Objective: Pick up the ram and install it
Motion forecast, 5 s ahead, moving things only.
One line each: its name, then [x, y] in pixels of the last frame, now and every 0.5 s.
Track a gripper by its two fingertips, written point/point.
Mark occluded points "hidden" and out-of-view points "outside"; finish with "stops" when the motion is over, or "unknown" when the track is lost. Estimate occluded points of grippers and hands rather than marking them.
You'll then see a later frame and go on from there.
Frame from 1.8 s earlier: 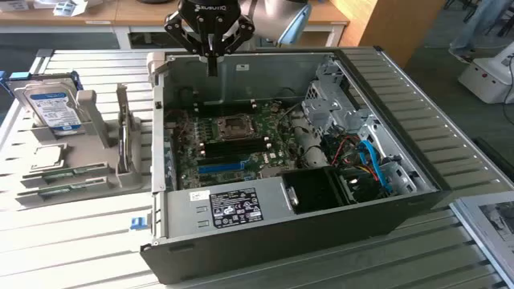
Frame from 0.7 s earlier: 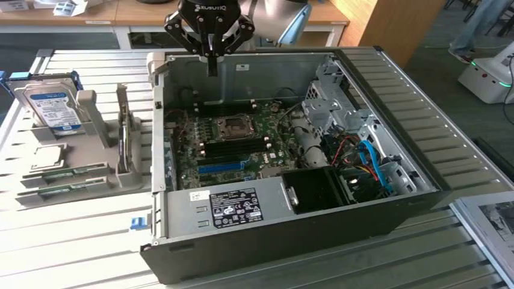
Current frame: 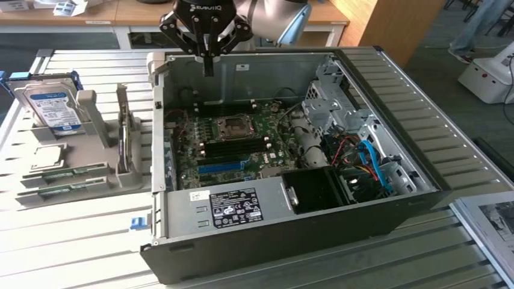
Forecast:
black Robotiq gripper: [207, 75]/[211, 75] [203, 76]/[207, 76] [198, 76]/[202, 76] [194, 76]/[198, 76] [189, 76]/[194, 76] [185, 77]/[190, 77] [180, 78]/[184, 78] [175, 78]/[179, 78] [169, 79]/[174, 79] [164, 79]/[169, 79] [157, 80]/[162, 80]

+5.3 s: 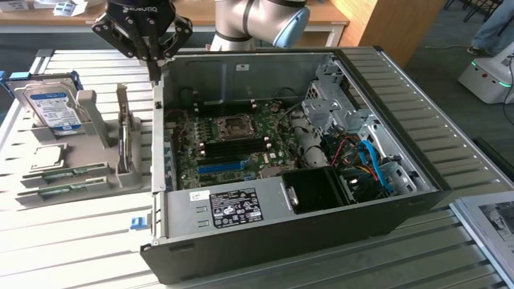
black Robotiq gripper: [153, 80]/[157, 80] [146, 81]/[151, 81] [139, 82]/[144, 82] [132, 82]/[137, 82] [125, 83]/[130, 83] [118, 84]/[123, 84] [112, 84]/[117, 84] [106, 85]/[110, 85] [99, 86]/[104, 86] [92, 86]/[98, 86] [85, 87]/[91, 87]

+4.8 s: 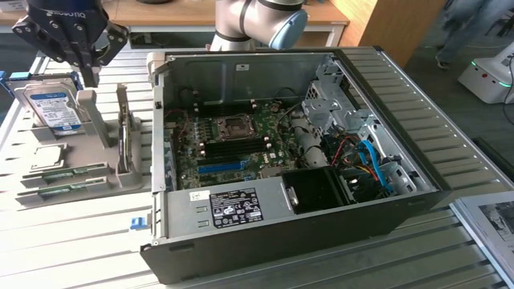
black Robotiq gripper: [88, 87]/[94, 87] [81, 87]/[86, 87] [73, 88]/[78, 88] [68, 88]/[73, 88] [68, 88]/[73, 88] [67, 88]/[72, 88] [67, 88]/[72, 88] [64, 88]/[69, 88] [59, 89]/[64, 89] [53, 89]/[58, 89] [46, 89]/[51, 89]

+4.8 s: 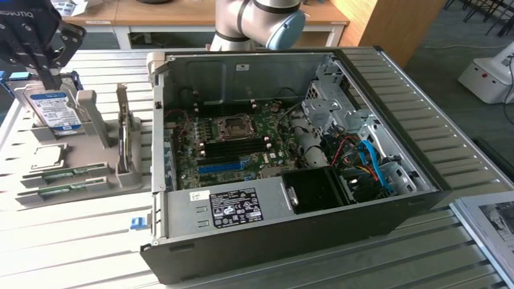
black Robotiq gripper: [50, 89]/[55, 89] [41, 90]/[45, 90] [31, 90]/[36, 90] [21, 91]/[26, 91] [16, 91]/[21, 91] [11, 91]/[16, 91] [8, 92]/[13, 92] stops

